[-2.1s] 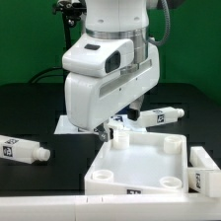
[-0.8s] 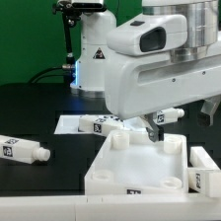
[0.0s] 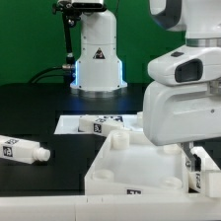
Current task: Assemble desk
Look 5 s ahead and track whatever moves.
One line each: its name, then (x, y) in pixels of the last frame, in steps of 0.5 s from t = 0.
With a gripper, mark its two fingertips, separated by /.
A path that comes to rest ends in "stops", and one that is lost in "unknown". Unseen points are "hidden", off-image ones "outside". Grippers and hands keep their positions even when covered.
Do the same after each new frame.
white desk leg: (207, 182) (207, 182) (207, 181) (203, 167) (195, 131) (171, 125) (143, 113) (113, 116) (83, 117) (71, 113) (54, 115)
white desk top: (139, 165) (139, 165) (138, 165) (135, 164) stops
gripper: (199, 169)/outside (190, 178)/outside (197, 183)/outside (202, 163)/outside (190, 132)/(211, 129) (133, 116)/(152, 112) (131, 112)/(150, 109) (88, 115)/(105, 112) (76, 117)/(92, 115) (51, 110)/(66, 107) (48, 114)/(63, 111)

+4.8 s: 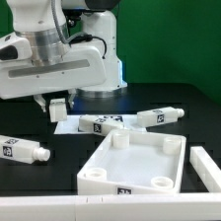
white desk leg: (58, 110) (47, 123) (48, 126) (48, 128) stops
gripper: (50, 111)/(64, 108) (38, 126)/(52, 123) (35, 132)/(58, 128) (43, 123)/(75, 120) (50, 126)/(82, 124) (86, 118)/(121, 122) (91, 124)/(126, 128) (96, 154)/(131, 158) (96, 156)/(123, 159) (105, 157)/(108, 158) (98, 152)/(101, 153)

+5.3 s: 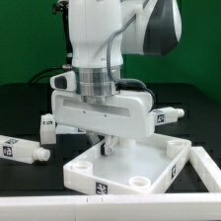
white desk top: (129, 164) (122, 167) (116, 169) (124, 173) (139, 174) stops
gripper: (100, 152)/(103, 153) (93, 149)/(94, 150) (95, 150)/(97, 151) (136, 159)/(137, 160) (142, 159)/(142, 160) (141, 156)/(143, 163) (146, 121)/(154, 134) (146, 121)/(153, 134) (154, 114)/(164, 126) (146, 115)/(156, 125) (144, 115)/(153, 125)

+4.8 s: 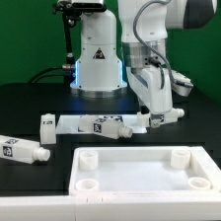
gripper: (146, 114)/(155, 125) (140, 105)/(149, 111) (138, 102)/(147, 108) (144, 98)/(151, 104) (144, 114)/(155, 124) (144, 114)/(155, 124) (144, 114)/(155, 124) (145, 114)/(156, 124) (143, 113)/(159, 123) (135, 105)/(151, 114) (135, 114)/(149, 123)

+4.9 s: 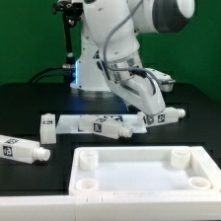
white desk leg: (161, 117) (161, 117) (161, 116) (177, 120) (175, 121) (174, 122) (175, 124) stops
gripper: (134, 112)/(148, 122) (140, 115)/(154, 125) (144, 118)/(151, 122) (164, 121)/(174, 124) (165, 125)/(177, 126) (165, 126)/(178, 127) (170, 130)/(183, 130) (161, 126)/(190, 126) (162, 121)/(193, 122) (160, 122)/(191, 123) (164, 124)/(194, 130)

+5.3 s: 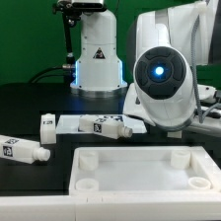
white desk leg: (175, 124) (175, 124) (176, 103) (181, 87) (189, 84) (193, 87) (193, 97) (193, 108) (197, 121) (209, 137) (205, 138)
gripper: (163, 124)/(193, 130) (167, 125)/(188, 130) (168, 106)/(182, 109) (174, 92)/(189, 93) (183, 67)/(201, 66) (184, 72)/(204, 70) (185, 73)/(206, 70) (182, 89)/(202, 87) (197, 106)/(218, 104) (202, 112)/outside (197, 113)/(217, 112)

